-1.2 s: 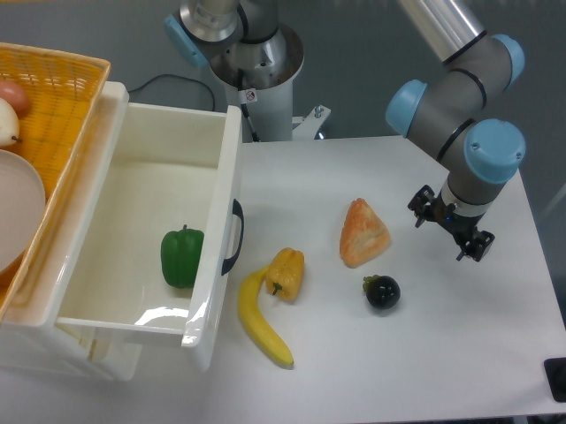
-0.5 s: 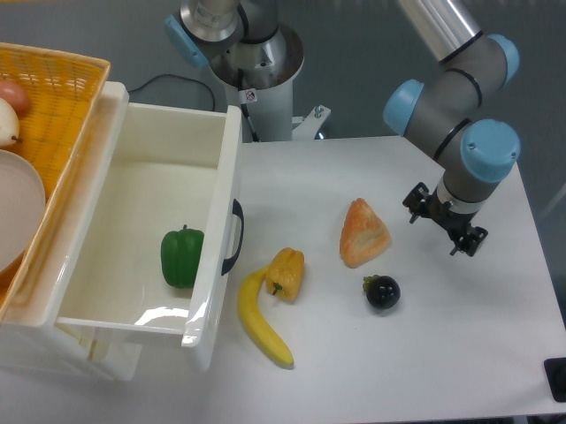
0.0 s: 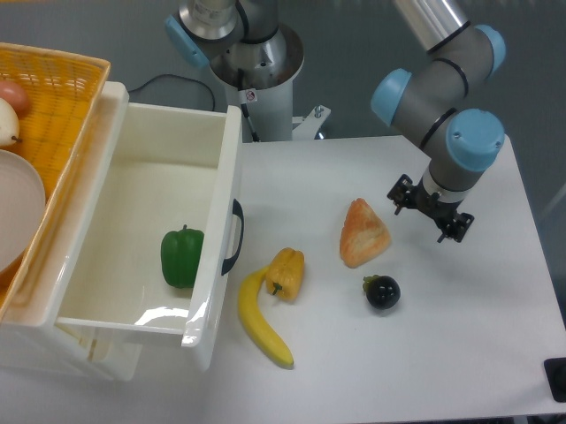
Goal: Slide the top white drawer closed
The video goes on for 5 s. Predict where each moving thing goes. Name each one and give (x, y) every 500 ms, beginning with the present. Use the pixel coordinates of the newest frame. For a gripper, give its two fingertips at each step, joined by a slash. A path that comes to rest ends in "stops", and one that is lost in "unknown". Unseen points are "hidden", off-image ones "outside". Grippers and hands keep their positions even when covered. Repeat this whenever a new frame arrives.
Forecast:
top white drawer: (150, 230) (150, 230) (150, 230) (150, 230) (150, 230) (150, 230) (150, 230) (149, 229) (143, 227) (135, 225) (125, 223)
green bell pepper: (182, 257) (182, 257) (182, 257) (182, 257) (182, 257) (182, 257) (182, 257) (180, 256) (175, 254) (166, 252) (153, 250)
gripper: (443, 233)/(404, 209) (403, 244)/(364, 224) (358, 242)/(349, 238) (318, 240)/(318, 240) (293, 238)/(293, 238) (276, 236)/(276, 236) (258, 235)/(258, 235) (249, 231)/(249, 231) (242, 226)/(242, 226) (234, 223)/(234, 223) (222, 222)/(222, 222)

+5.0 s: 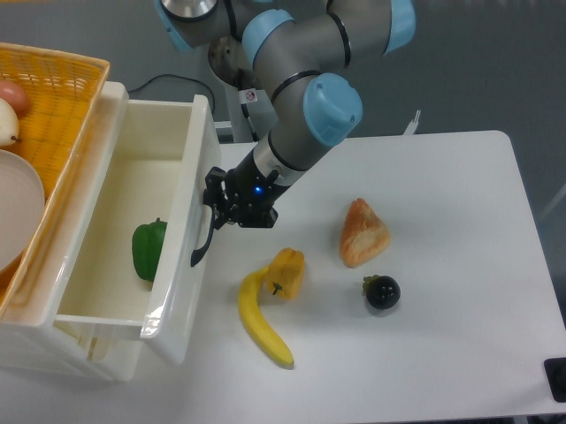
top white drawer: (125, 223) (110, 222) (103, 222) (98, 222) (93, 222) (85, 221) (67, 219) (48, 217) (39, 216) stops
green bell pepper: (153, 250) (137, 248) (129, 248) (123, 248) (116, 248) (106, 247) (85, 245) hidden hidden hidden hidden
white drawer cabinet: (62, 247) (53, 246) (49, 245) (49, 245) (49, 245) (49, 245) (49, 245) (45, 243) (43, 240) stops
yellow wicker basket: (41, 155) (33, 148) (30, 145) (29, 145) (29, 145) (29, 145) (29, 145) (26, 140) (23, 136) stops
pale plate: (16, 209) (10, 202) (7, 200) (6, 200) (6, 200) (6, 200) (6, 200) (4, 197) stops
gripper: (222, 222)/(222, 222) (206, 220)/(206, 220) (198, 221)/(198, 221) (199, 222)/(199, 222) (190, 221)/(190, 221) (179, 218)/(179, 218) (159, 214)/(159, 214) (136, 208)/(136, 208) (122, 205)/(122, 205) (208, 230)/(185, 213) (388, 227)/(338, 204)

